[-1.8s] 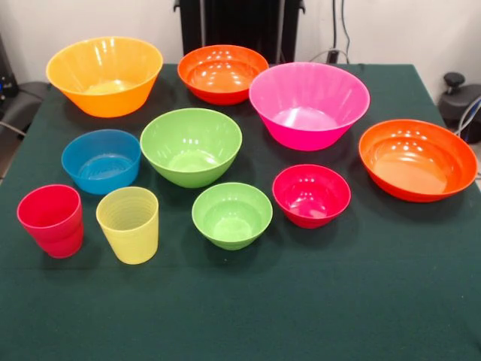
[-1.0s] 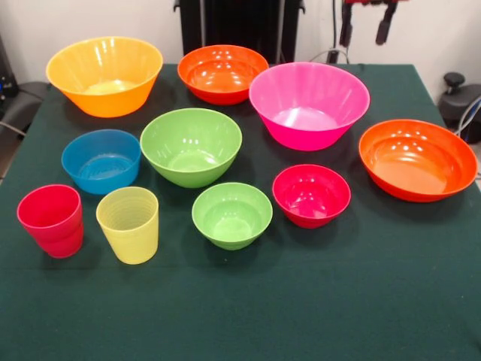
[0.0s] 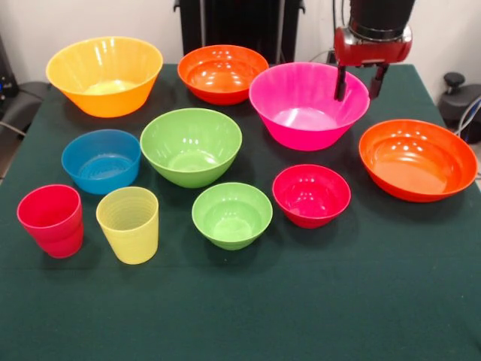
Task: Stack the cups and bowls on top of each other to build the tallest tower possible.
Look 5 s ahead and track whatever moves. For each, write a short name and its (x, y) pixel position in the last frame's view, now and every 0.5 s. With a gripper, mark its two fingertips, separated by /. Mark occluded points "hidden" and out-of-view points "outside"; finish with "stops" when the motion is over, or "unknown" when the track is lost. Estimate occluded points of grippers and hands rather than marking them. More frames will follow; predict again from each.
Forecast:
gripper: (372, 97)/(347, 98) (381, 108)/(354, 110) (390, 118)/(362, 119) (371, 146)/(339, 147) (327, 175)/(295, 174) (299, 187)/(269, 186) (285, 199)/(256, 198) (290, 185)/(262, 184) (300, 166)/(271, 166) (302, 169)/(273, 169) (304, 175)/(277, 175)

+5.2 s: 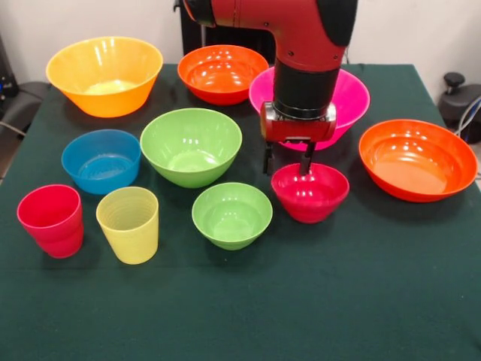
small red bowl: (310, 192) (303, 178) (301, 174) (314, 190) (329, 199) (343, 204) (349, 207) (351, 208) (348, 208) (348, 221) (333, 227)
gripper: (303, 174)/(276, 174) (295, 170)/(270, 170) (292, 180)/(267, 179) (306, 193)/(280, 194) (326, 196)/(300, 197) (343, 194)/(316, 195) (349, 195)/(322, 197) (349, 206)/(320, 208) (348, 216)/(318, 217) stops

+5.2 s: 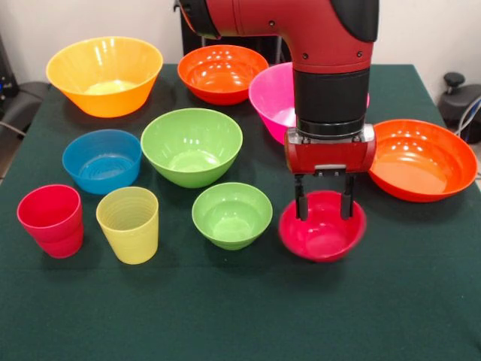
small red bowl: (322, 226) (333, 224) (319, 223) (316, 225) (314, 226) (319, 227) (323, 232) (319, 249) stops
gripper: (344, 217)/(311, 218) (333, 226)/(302, 227) (323, 231)/(294, 230) (323, 231)/(294, 231) (325, 230)/(296, 230) (332, 230)/(303, 230) (347, 230)/(316, 230) (356, 230)/(324, 231) (358, 230)/(325, 231) (356, 234)/(323, 235) (354, 245)/(321, 246)

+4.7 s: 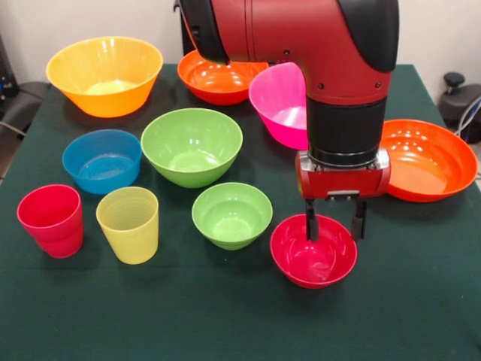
small red bowl: (313, 250) (318, 250) (325, 248) (325, 248) (321, 250) (320, 250) (320, 250) (323, 250) stops
gripper: (355, 238)/(322, 239) (353, 250)/(321, 251) (355, 254)/(324, 254) (356, 254)/(325, 254) (358, 254)/(325, 254) (360, 253)/(326, 253) (358, 254)/(325, 254) (358, 255)/(326, 255) (359, 255)/(327, 255) (362, 254)/(330, 254) (365, 255)/(332, 255)

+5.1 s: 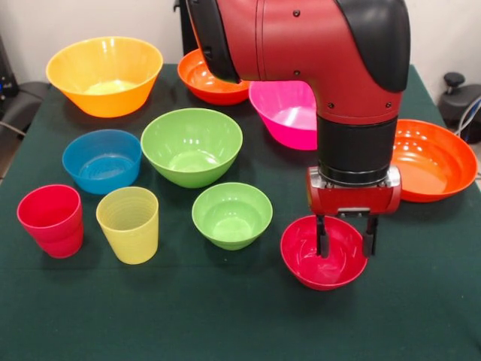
small red bowl: (324, 253) (324, 253) (324, 253) (324, 253) (324, 250) (324, 250) (324, 250) (304, 256) (300, 255) (309, 241) (310, 228)
gripper: (366, 255)/(332, 255) (375, 256)/(342, 257) (379, 256)/(347, 256) (362, 254)/(332, 254) (357, 251)/(328, 251) (357, 251)/(328, 251) (357, 257)/(328, 257) (337, 267)/(335, 267) (339, 269)/(339, 269) (350, 250)/(350, 250) (350, 240)/(350, 240)

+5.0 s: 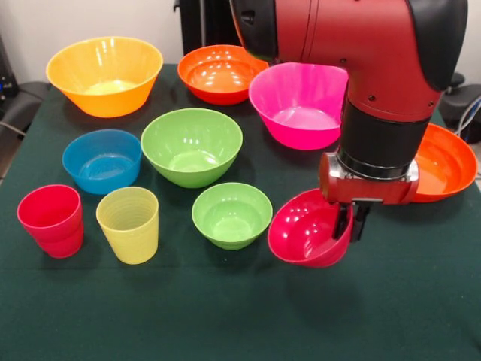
small red bowl: (310, 228) (284, 222) (262, 204) (243, 190) (230, 187) (224, 206) (214, 208) (217, 208) (222, 208) (232, 208) (232, 208)
gripper: (350, 240)/(350, 240) (322, 235)/(322, 235) (298, 218)/(298, 218) (280, 206)/(280, 206) (266, 204)/(266, 204) (256, 223)/(256, 223) (244, 226)/(244, 226) (244, 225)/(244, 225) (249, 227)/(240, 224) (256, 230)/(230, 221) (256, 230)/(230, 221)

